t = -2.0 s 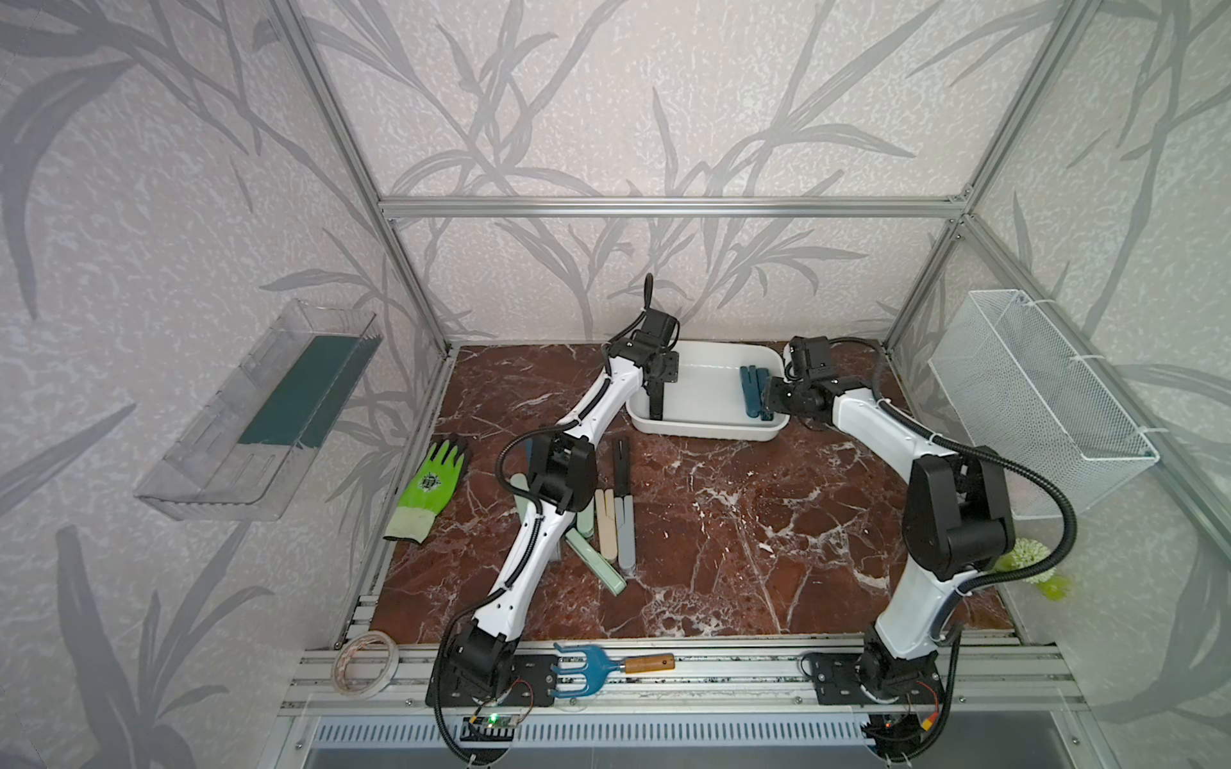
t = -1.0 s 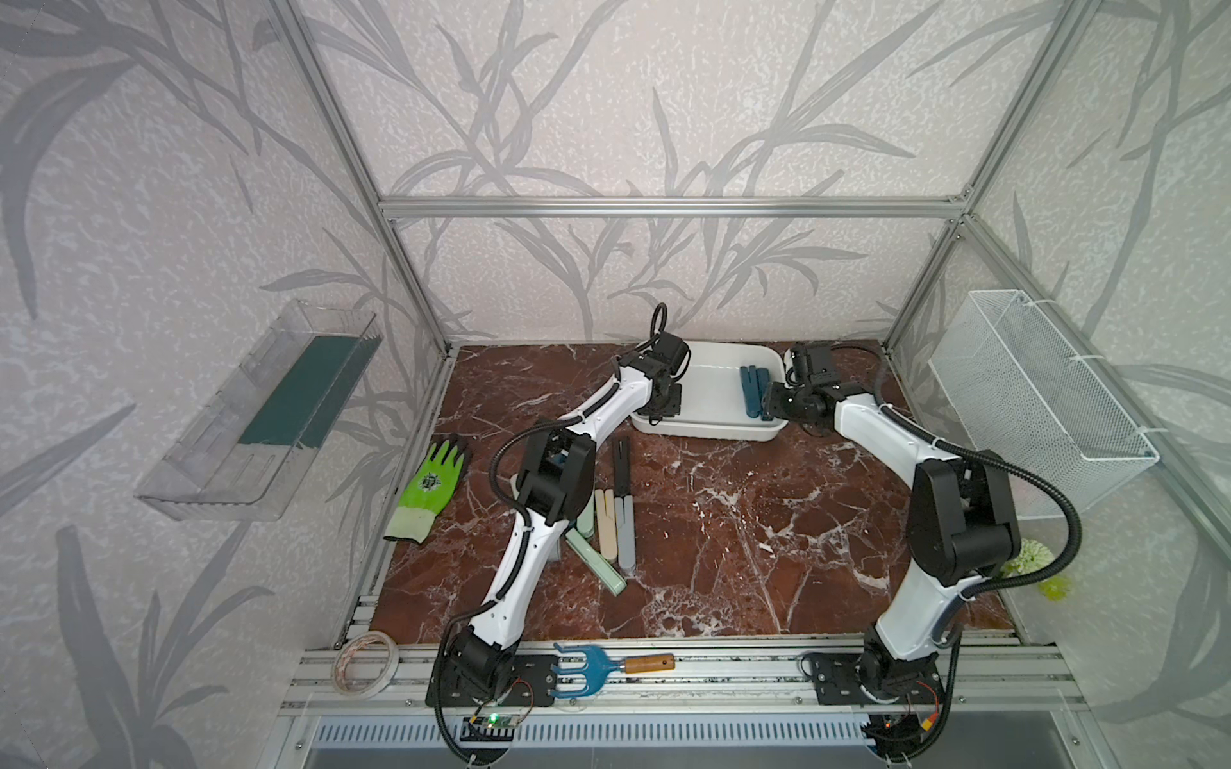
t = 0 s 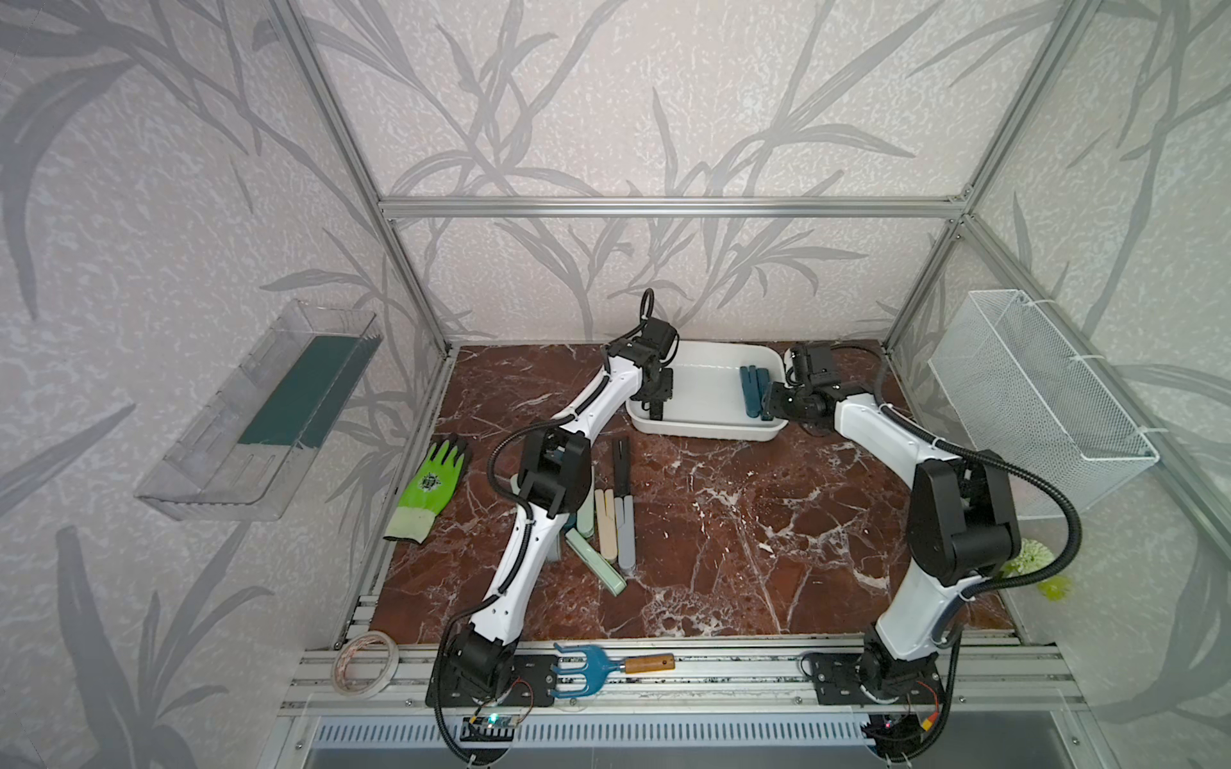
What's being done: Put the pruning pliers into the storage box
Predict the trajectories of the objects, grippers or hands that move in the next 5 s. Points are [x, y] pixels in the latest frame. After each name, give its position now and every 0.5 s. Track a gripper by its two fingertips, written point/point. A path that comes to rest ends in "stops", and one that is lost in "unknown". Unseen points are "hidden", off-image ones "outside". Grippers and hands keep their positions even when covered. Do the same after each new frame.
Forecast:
black pruning pliers: [621, 465] [621, 465] [621, 465] [621, 465] [624, 465] [625, 465] [642, 447] [664, 429] [668, 424] [677, 408] [693, 384]
robot's left gripper: [647, 392]/[661, 392] [599, 384]/[625, 385] [594, 447]/[623, 447] [612, 473]/[640, 472] [616, 482]/[634, 481] [619, 479]/[634, 479] [641, 450]/[657, 451] [660, 439]/[674, 440] [662, 441]/[676, 442] [669, 421]/[689, 423] [678, 399]/[702, 400]
robot's right gripper: [765, 401]/[786, 405] [743, 389]/[768, 391] [743, 401]/[768, 404] [740, 404]/[765, 407] [740, 405]/[764, 408] [737, 408]/[760, 411] [703, 405]/[723, 411] [666, 415]/[683, 423] [663, 413]/[671, 418] [674, 393]/[682, 398] [691, 374]/[700, 379]

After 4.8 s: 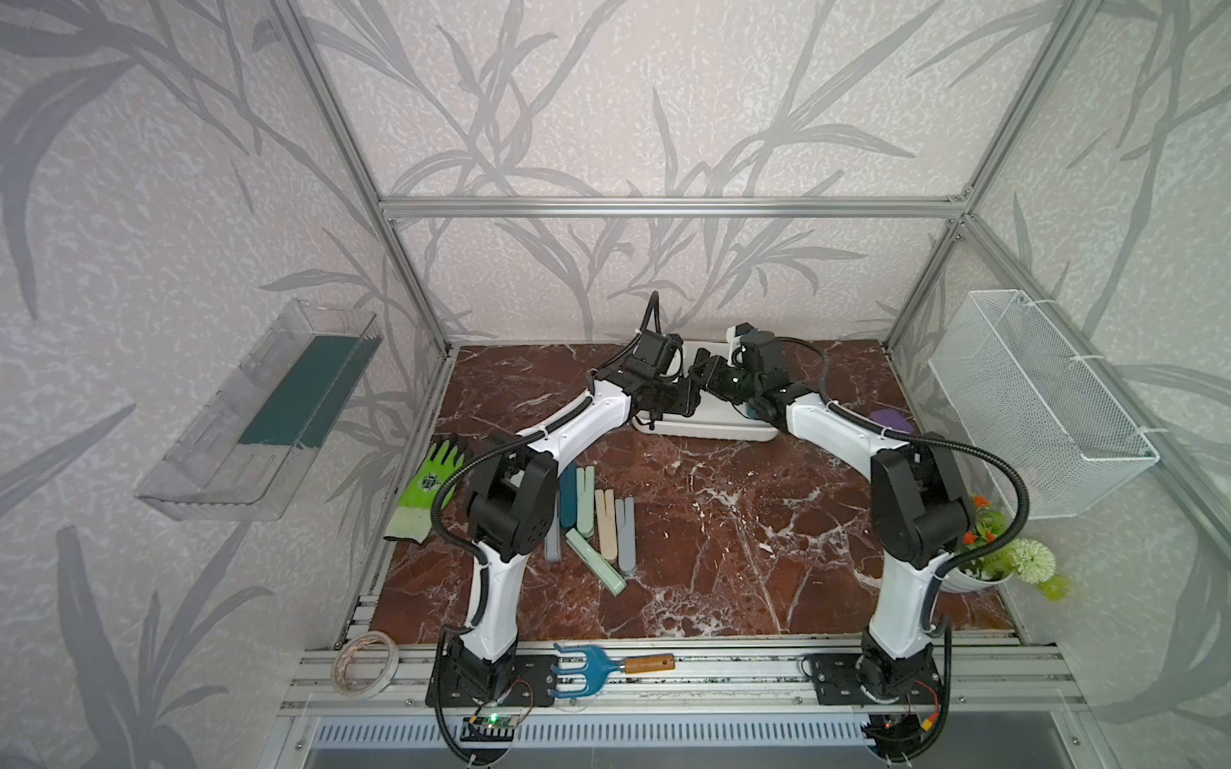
robot's left gripper: [679, 398]/[701, 400] [674, 385]/[698, 385] [655, 373]/[679, 370] [652, 371]/[676, 366] [654, 372]/[678, 366] [664, 377]/[688, 373] [595, 353]/[622, 344] [540, 371]/[567, 358] [530, 374]/[557, 360] [513, 382]/[541, 370] [511, 388]/[538, 376]
robot's right gripper: [689, 370]/[698, 375] [693, 378]/[702, 383] [705, 373]/[713, 378] [698, 364]/[705, 369] [696, 384]/[704, 390] [694, 375]/[718, 387] [665, 377]/[706, 380] [673, 391]/[715, 394] [668, 392]/[708, 396] [675, 395]/[708, 398] [688, 387]/[701, 389]

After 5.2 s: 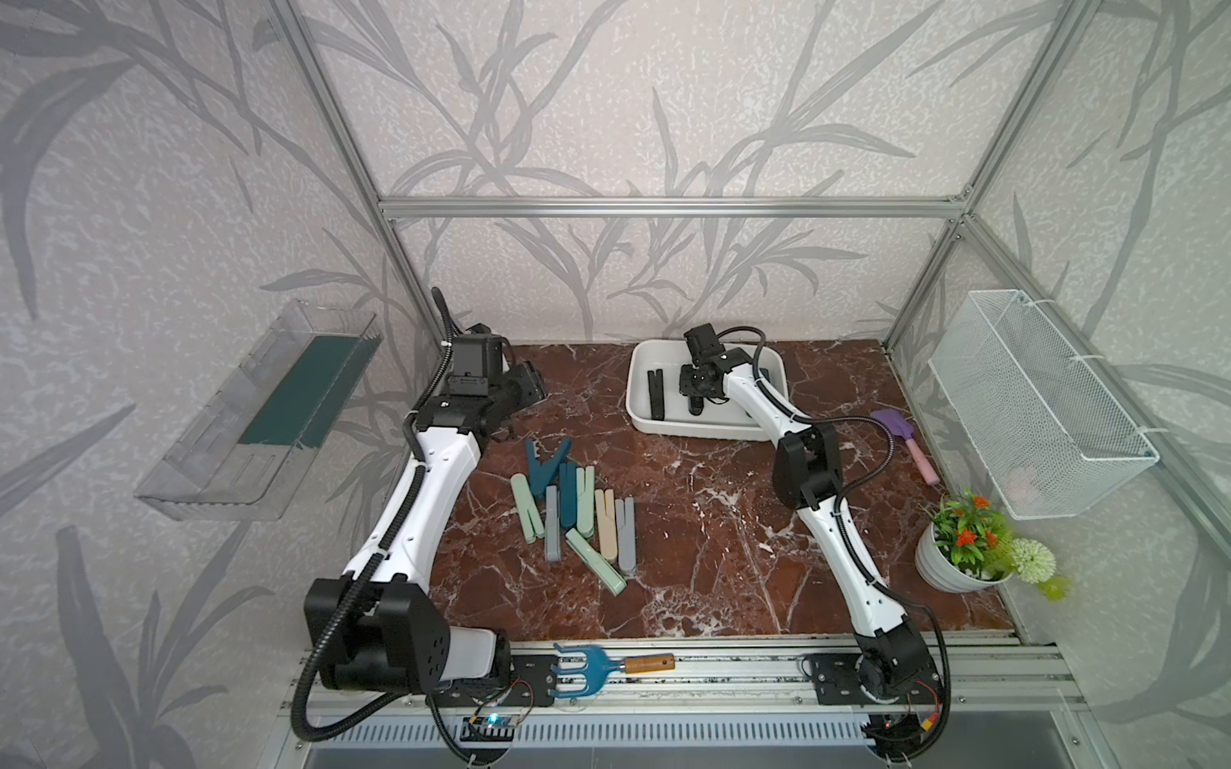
black pruning pliers: [696, 390] [695, 390] [680, 387] [668, 390] stops
robot's left gripper: [511, 389]/[539, 377] [513, 393]/[541, 381] [512, 395]/[539, 382] [512, 395]/[539, 383] [518, 404]/[545, 392] [530, 427]/[557, 416] [527, 446]/[554, 435] [524, 468]/[550, 455] [518, 456]/[544, 442] stops
robot's right gripper: [685, 387]/[700, 388] [678, 390]/[701, 392] [672, 386]/[686, 388] [660, 387]/[676, 391] [661, 388]/[678, 393] [665, 366]/[695, 372] [663, 408]/[699, 410] [631, 510]/[665, 509] [619, 521]/[652, 519] [616, 533]/[646, 528] [628, 529]/[654, 523]

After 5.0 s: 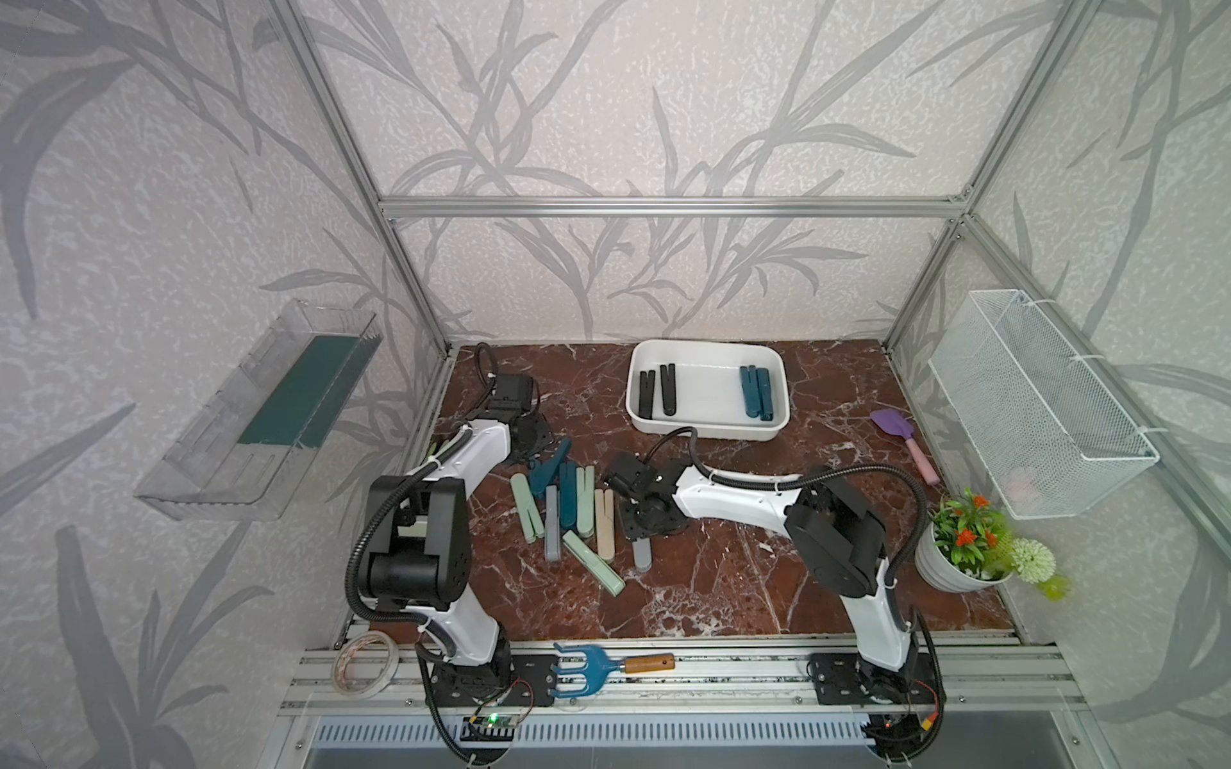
gray pruning pliers: [639, 533] [649, 527] [673, 469] [691, 399] [690, 382] [694, 388] [693, 388] [695, 388] [696, 388] [691, 388] [685, 387]
robot's right gripper: [629, 528]/[654, 523] [640, 522]/[656, 519] [663, 468]/[678, 466] [683, 361]/[697, 361] [687, 375]/[700, 376] [687, 383]/[703, 385] [685, 382]/[704, 385] [688, 382]/[701, 384] [682, 380]/[707, 384] [688, 390]/[714, 393] [690, 400]/[707, 401]

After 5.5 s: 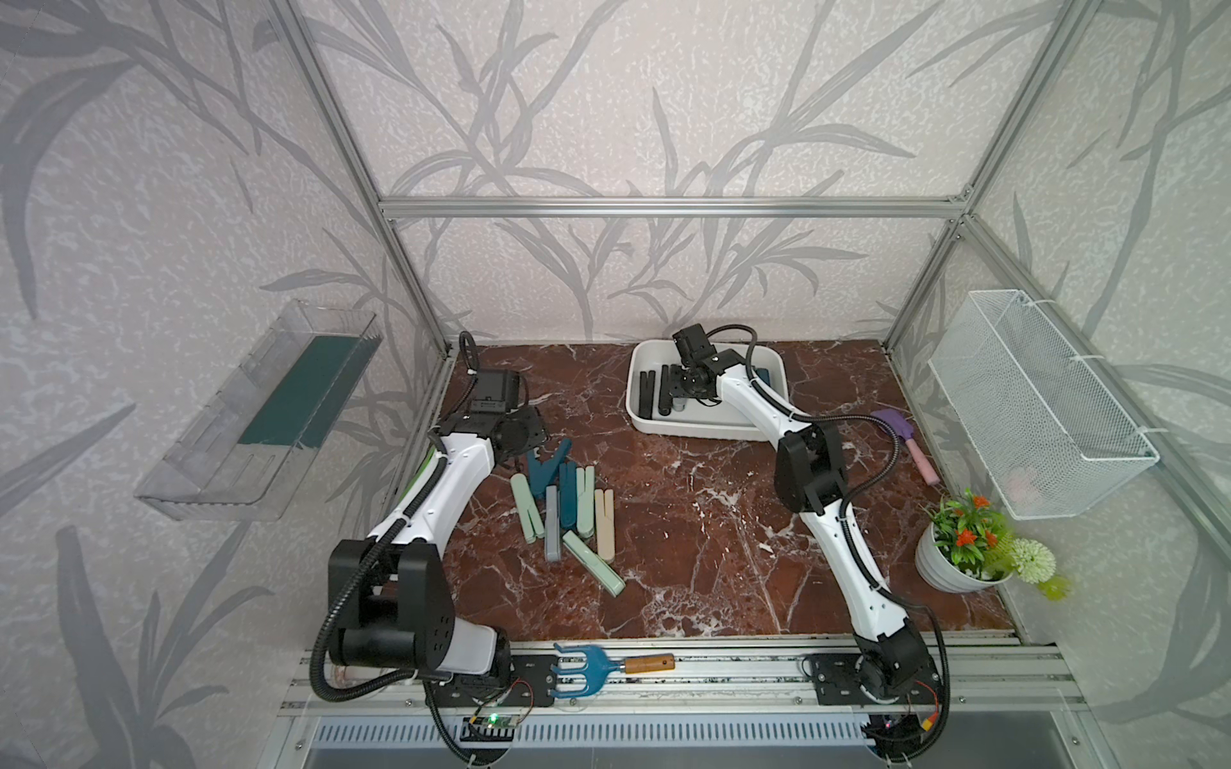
light green pruning pliers: [594, 561] [594, 561] [594, 561] [594, 561] [594, 561] [590, 564] [585, 567] [586, 568] [607, 519] [658, 436] [712, 365]
robot's right gripper: [674, 386]/[690, 387] [673, 394]/[691, 395] [665, 381]/[687, 384] [670, 371]/[698, 372] [635, 476]/[663, 461] [609, 588]/[628, 559] [599, 594]/[612, 572] [601, 587]/[609, 573] [610, 556]/[619, 541] [680, 436]/[692, 429] [708, 387]/[720, 385]

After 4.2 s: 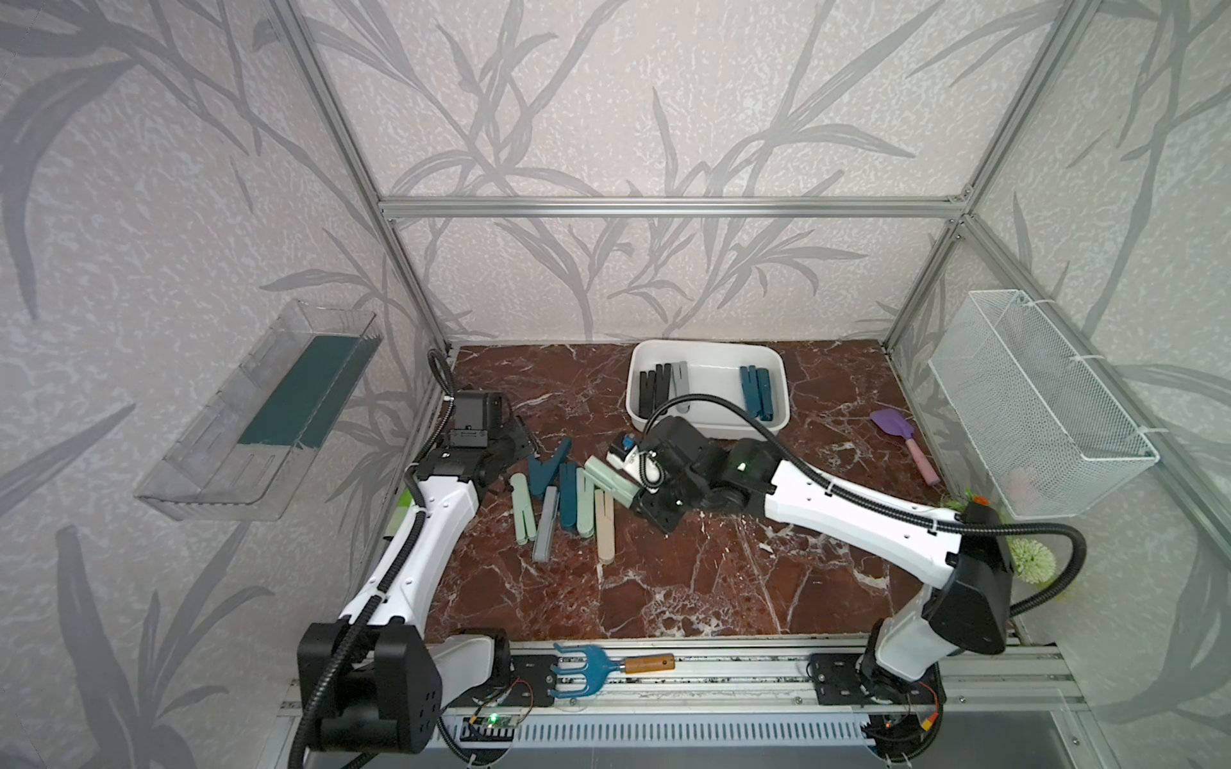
light green pruning pliers: [619, 486] [684, 402] [707, 369] [699, 379] [696, 384] [696, 384] [696, 384] hidden [696, 384] stops
robot's right gripper: [634, 508]/[644, 495] [698, 400]/[711, 396] [701, 383]/[713, 383] [696, 386]/[707, 386] [694, 393]/[706, 393] [691, 393]/[705, 394] [689, 373]/[709, 374] [690, 379]/[717, 378] [612, 508]/[643, 497] [605, 537]/[640, 523] [597, 541]/[630, 524]

